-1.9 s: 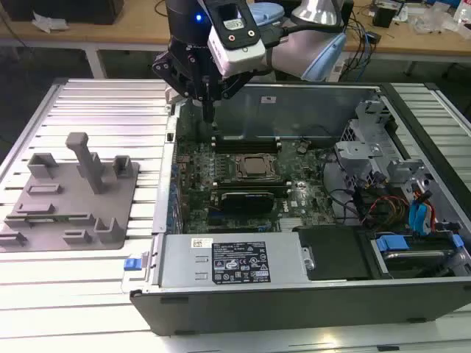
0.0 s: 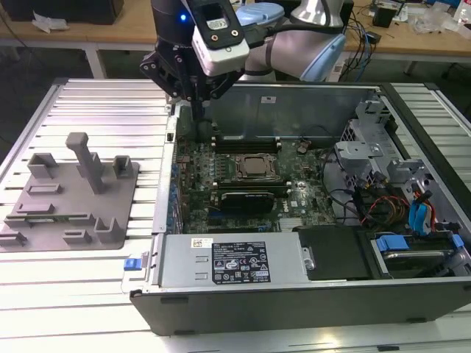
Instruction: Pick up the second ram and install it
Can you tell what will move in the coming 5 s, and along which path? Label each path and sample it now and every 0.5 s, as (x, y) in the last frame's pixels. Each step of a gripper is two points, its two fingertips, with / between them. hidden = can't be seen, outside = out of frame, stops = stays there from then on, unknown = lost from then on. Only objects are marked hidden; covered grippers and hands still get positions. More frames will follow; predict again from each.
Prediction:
gripper: (189, 134)/(189, 134) (182, 134)/(182, 134) (174, 134)/(174, 134) (169, 134)/(169, 134) (161, 134)/(161, 134) (155, 134)/(155, 134) (148, 134)/(148, 134) (137, 135)/(137, 135) (131, 135)/(131, 135) (124, 135)/(124, 135) (117, 135)/(117, 135)

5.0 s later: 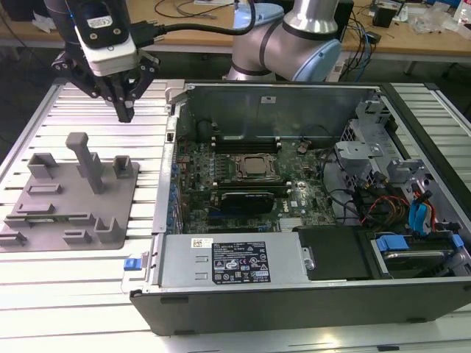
gripper: (117, 135)/(117, 135) (102, 135)/(102, 135) (88, 135)/(88, 135) (75, 137)/(75, 137) (67, 141)/(67, 141) (56, 146)/(56, 146) (44, 151)/(44, 151) (37, 156)/(37, 156) (32, 162)/(32, 162) (29, 166)/(29, 166) (26, 170)/(26, 170)

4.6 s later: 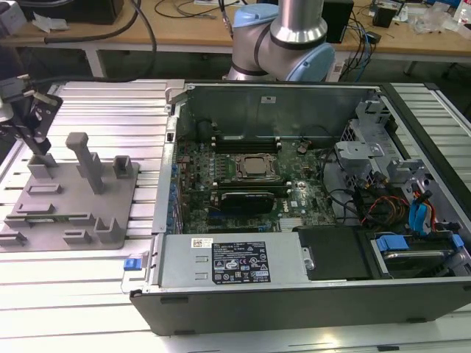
gripper: (28, 167)/(28, 167) (25, 172)/(25, 172) (20, 177)/(20, 177) (15, 182)/(15, 182) stops

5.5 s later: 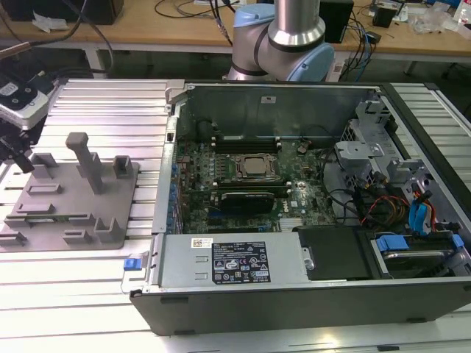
gripper: (11, 184)/(11, 184) (10, 185)/(10, 185) (9, 186)/(9, 186) (9, 187)/(9, 187) (9, 189)/(9, 189) (9, 193)/(9, 193) (10, 201)/(10, 201) (12, 208)/(12, 208) (14, 211)/(14, 211) (16, 215)/(16, 215) (19, 218)/(19, 218)

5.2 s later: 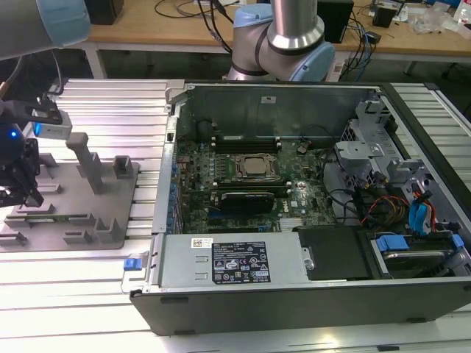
gripper: (20, 220)/(20, 220) (19, 223)/(19, 223) (18, 227)/(18, 227) (20, 229)/(20, 229) (20, 229)/(20, 230) (24, 225)/(19, 238) (26, 228)/(21, 241) (27, 227)/(22, 240) (26, 230)/(24, 235) stops

